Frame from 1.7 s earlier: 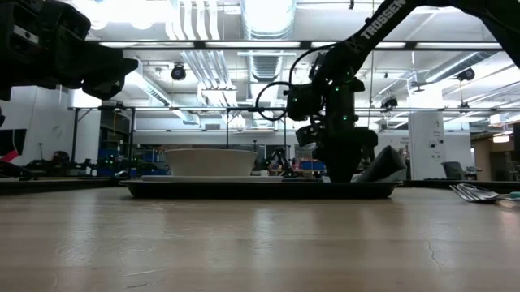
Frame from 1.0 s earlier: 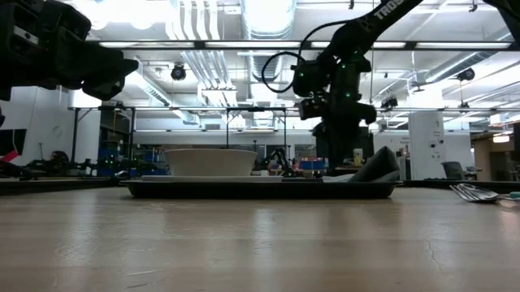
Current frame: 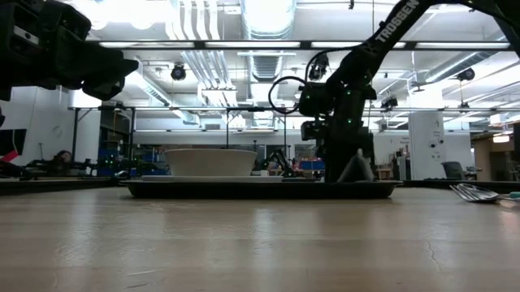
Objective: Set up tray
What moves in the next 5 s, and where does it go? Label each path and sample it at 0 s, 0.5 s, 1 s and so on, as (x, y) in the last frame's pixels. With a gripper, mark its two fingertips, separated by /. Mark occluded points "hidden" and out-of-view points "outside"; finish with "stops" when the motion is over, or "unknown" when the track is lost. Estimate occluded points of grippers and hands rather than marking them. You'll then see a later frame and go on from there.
gray cloth napkin: (354, 171) (347, 173) (344, 174) (345, 174) (350, 174) (358, 173) (366, 172) (373, 173) (377, 174) stops
robot's right gripper: (329, 190)/(326, 190) (318, 176)/(315, 176) (336, 153)/(331, 156) (352, 168)/(347, 165) (356, 174)/(354, 173) (369, 163)/(369, 163) (393, 172)/(393, 171) (401, 152)/(401, 152) (412, 163)/(412, 163) (398, 151)/(392, 149) (384, 134)/(381, 134)

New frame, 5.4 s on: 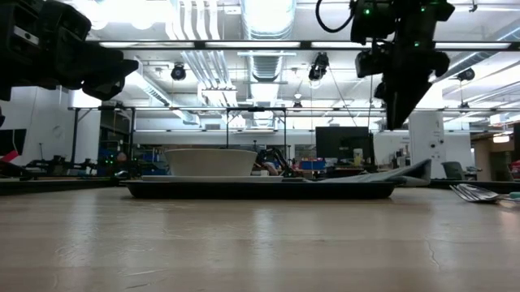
gray cloth napkin: (380, 175) (380, 175) (380, 175) (370, 175) (353, 177) (346, 177) stops
robot's right gripper: (396, 128)/(390, 131) (367, 164)/(360, 163) (359, 182)/(351, 182) (340, 191)/(336, 191) (320, 195)/(323, 195) (312, 188)/(315, 189) (334, 151)/(335, 152) (383, 106)/(388, 111) (446, 125)/(454, 128) (487, 133)/(497, 134) (494, 167)/(507, 167)

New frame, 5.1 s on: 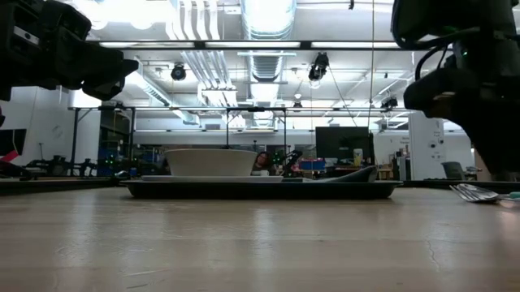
metal fork: (502, 195) (502, 195) (505, 197) (506, 197) (506, 197) (506, 197) (506, 197) (506, 197) (502, 196) (484, 189) (467, 181)
robot's right gripper: (497, 173)/(509, 173) (509, 179)/(518, 180) (512, 200)/outside (506, 204)/(516, 206) (511, 201)/outside (512, 189)/outside outside outside outside outside (466, 185)/(466, 185)

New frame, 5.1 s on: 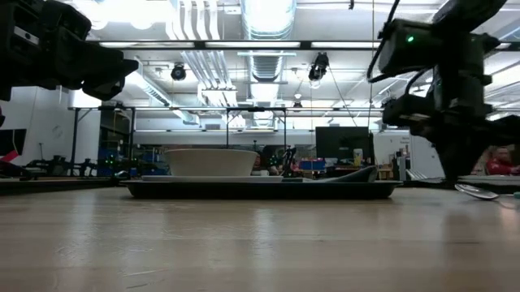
metal fork: (463, 179) (411, 161) (361, 156) (339, 169) (341, 178) (343, 180) stops
robot's right gripper: (455, 184)/(456, 184) (390, 156)/(391, 156) (353, 155)/(353, 155) (328, 170)/(329, 170) (334, 185)/(334, 185) (338, 193)/(338, 193) (335, 193)/(341, 193) (334, 180)/(343, 181) (337, 167)/(343, 168) (356, 161)/(362, 161) (369, 145)/(375, 146)

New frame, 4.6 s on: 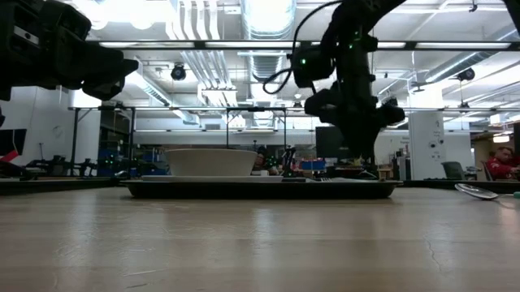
spoon with teal handle: (509, 195) (509, 195) (509, 195) (509, 195) (509, 195) (512, 195) (493, 183) (474, 170) (434, 161) (380, 153) (337, 170)
robot's right gripper: (358, 158)/(364, 159) (381, 144)/(388, 145) (466, 155)/(475, 155) (511, 167)/(518, 167) outside outside outside (480, 182)/(483, 183) (417, 160)/(420, 161) (373, 158)/(376, 158) (327, 175)/(329, 175)

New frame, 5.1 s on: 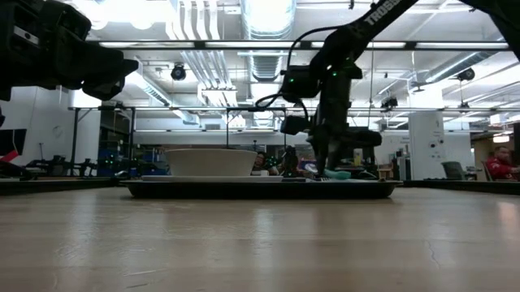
spoon with teal handle: (328, 173) (329, 182) (329, 181) (330, 181) (334, 181) (337, 181) (335, 181) (329, 180) (323, 179) (327, 180) (331, 181)
robot's right gripper: (323, 176)/(325, 177) (323, 192)/(326, 192) (322, 189)/(327, 190) (324, 189)/(329, 190) (328, 190)/(333, 190) (330, 189)/(335, 190) (333, 192)/(337, 192) (325, 188)/(330, 188) (316, 185)/(321, 185) (326, 186)/(331, 186) (323, 185)/(338, 186)

